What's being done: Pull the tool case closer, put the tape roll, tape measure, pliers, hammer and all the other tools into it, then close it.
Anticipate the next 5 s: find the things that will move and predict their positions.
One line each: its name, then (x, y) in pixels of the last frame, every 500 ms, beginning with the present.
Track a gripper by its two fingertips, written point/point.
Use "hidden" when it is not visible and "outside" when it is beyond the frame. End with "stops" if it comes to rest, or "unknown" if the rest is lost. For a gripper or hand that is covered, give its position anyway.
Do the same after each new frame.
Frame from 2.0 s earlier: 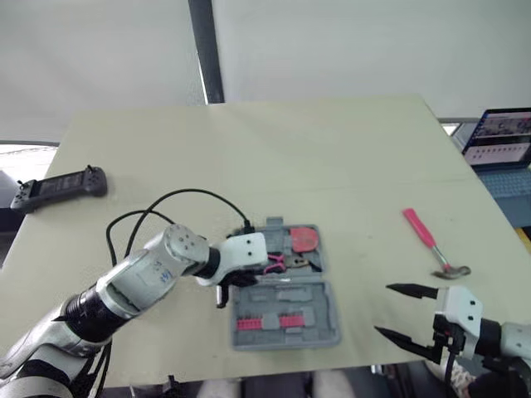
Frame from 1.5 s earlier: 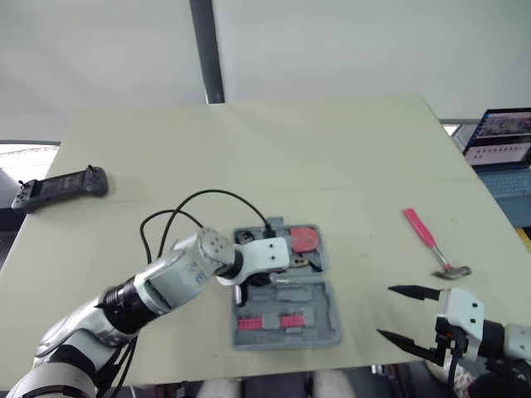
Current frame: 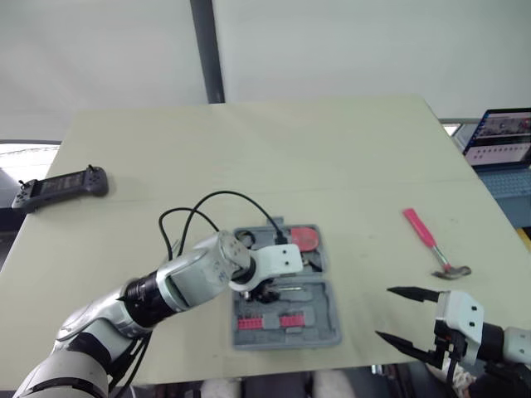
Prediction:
pink-handled hammer: (434, 245) (434, 245) (434, 245) (434, 245) (434, 245) (434, 245) (435, 246) (436, 247) (436, 249) (439, 253) (442, 258)
pink-handled screwdriver: (152, 279) hidden (152, 279) (152, 279) (152, 279) (152, 279) (153, 280) (155, 281) (157, 281) (161, 282) (166, 283)
left gripper: (277, 281)/(279, 297) (281, 269)/(281, 275) (277, 274)/(277, 278) (278, 283)/(278, 286) (277, 284)/(277, 287) (276, 284)/(276, 287) (275, 285)/(275, 288) (275, 286)/(275, 289) (275, 287)/(275, 290) (276, 289)/(276, 292) (277, 291)/(277, 294)

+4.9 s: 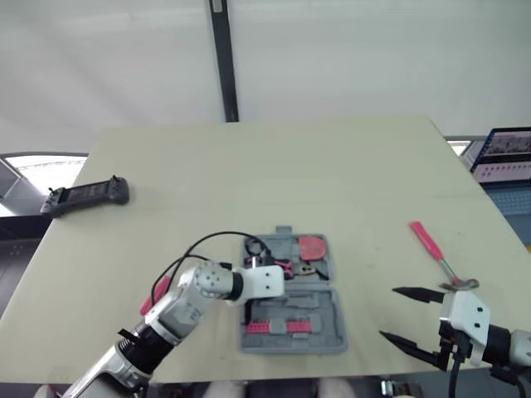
pink-handled hammer: (441, 257) (443, 260) (447, 263) (451, 265) (454, 267) (447, 258) (446, 251) (443, 248) stops
pink-handled screwdriver: (166, 283) (168, 283) (173, 281) (176, 281) (179, 280) (168, 283) (161, 278) stops
left gripper: (277, 290)/(277, 294) (279, 292)/(279, 295) (282, 294)/(282, 297) (285, 294)/(285, 298) (287, 294)/(287, 298) (284, 292)/(284, 295) (273, 273)/(273, 277) (216, 281)/(220, 286) (163, 299)/(191, 328) (158, 311)/(188, 342) (173, 312)/(199, 345)
right gripper: (392, 289)/(378, 331) (397, 288)/(383, 328) (397, 286)/(382, 327) (396, 285)/(382, 326) (396, 285)/(382, 325) (390, 282)/(376, 323) (380, 278)/(368, 319) (376, 276)/(363, 316) (377, 286)/(364, 325) (379, 287)/(367, 325) (381, 278)/(364, 312)

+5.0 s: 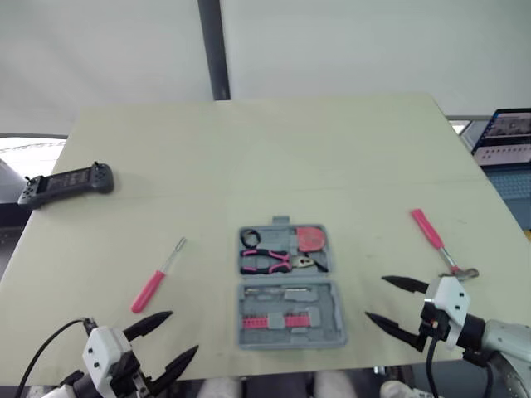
pink-handled hammer: (442, 246) (437, 244) (439, 245) (439, 245) (439, 245) (439, 245) (442, 247) (442, 247) (389, 245) (325, 291) (311, 295)
left gripper: (173, 312)/(199, 345) (222, 307)/(232, 362) (225, 289)/(240, 337) (230, 286)/(246, 332) (226, 293)/(242, 340) (226, 294)/(241, 342) (223, 298)/(240, 345) (227, 289)/(245, 335) (207, 270)/(225, 312) (188, 303)/(202, 351) (188, 307)/(202, 355)
right gripper: (381, 278)/(364, 312) (425, 274)/(394, 296) (460, 244)/(426, 257) (448, 245)/(432, 248) (454, 253)/(443, 257) (453, 260)/(442, 264) (455, 260)/(448, 265) (455, 260)/(448, 265) (411, 257)/(405, 263) (358, 292)/(355, 298) (341, 294)/(339, 301)

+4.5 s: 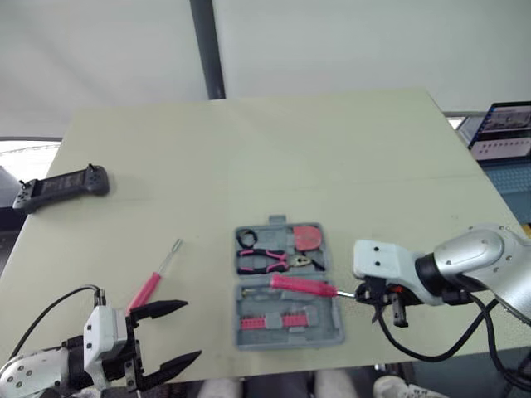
pink-handled hammer: (325, 291) (311, 295) (297, 299) (284, 301) (282, 301) (285, 308) (287, 311) (279, 305) stops
pink-handled screwdriver: (154, 279) (152, 281) (150, 282) stops
left gripper: (188, 303)/(202, 351) (188, 307)/(202, 355) (187, 311)/(202, 360) (187, 314)/(202, 364) (187, 316)/(201, 366) (186, 320)/(200, 370) (185, 323)/(199, 373) (182, 322)/(196, 371) (183, 317)/(198, 366) (191, 311)/(206, 360) (198, 309)/(209, 361)
right gripper: (358, 292)/(355, 298) (341, 294)/(339, 301) (323, 297)/(322, 303) (307, 297)/(306, 304) (304, 296)/(303, 302) (308, 302)/(307, 309) (310, 306)/(309, 313) (301, 300)/(300, 307) (302, 295)/(304, 312) (276, 293)/(276, 302) (272, 290)/(273, 294)

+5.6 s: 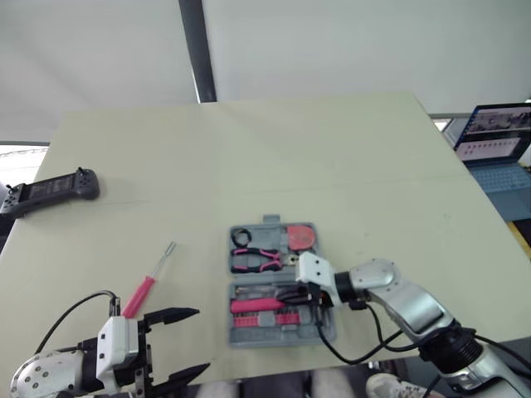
left gripper: (200, 311)/(211, 363) (200, 312)/(211, 364) (199, 313)/(210, 365) (197, 313)/(208, 366) (197, 313)/(208, 366) (197, 313)/(208, 366) (209, 306)/(223, 354) (209, 304)/(228, 348) (170, 321)/(197, 358) (150, 328)/(182, 358) (132, 329)/(168, 352)
right gripper: (275, 296)/(276, 299) (274, 298)/(275, 301) (273, 298)/(274, 302) (273, 299)/(274, 303) (274, 303)/(275, 306) (275, 306)/(275, 309) (300, 295)/(301, 299) (330, 291)/(330, 297) (374, 305)/(369, 328) (383, 297)/(375, 334) (370, 278)/(362, 318)

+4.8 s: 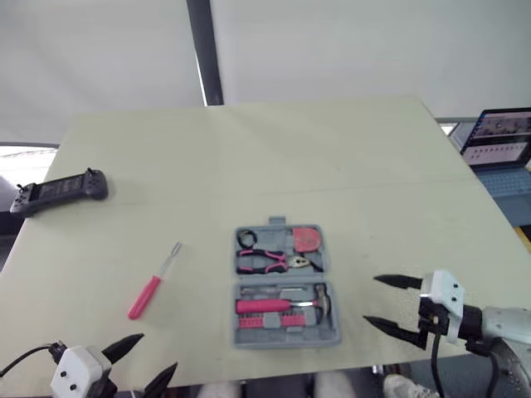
pink-handled screwdriver: (154, 282) (154, 282) (151, 283) (152, 283) (156, 282) (162, 286) (184, 307) (211, 332) (238, 326) (262, 331) (278, 333)
left gripper: (144, 333)/(178, 362) (113, 323)/(153, 337) (123, 297)/(158, 309) (134, 281)/(165, 292) (146, 282)/(169, 290) (156, 288)/(168, 292) (177, 307)/(187, 315) (202, 331)/(209, 342) (230, 325)/(235, 336) (256, 328)/(258, 339) (271, 328)/(273, 339)
right gripper: (373, 278)/(363, 316) (367, 279)/(361, 322) (368, 283)/(362, 325) (371, 285)/(364, 327) (373, 285)/(365, 326) (374, 287)/(366, 327) (375, 287)/(367, 328) (376, 286)/(368, 328) (385, 296)/(380, 340) (388, 298)/(383, 342) (388, 299)/(383, 343)

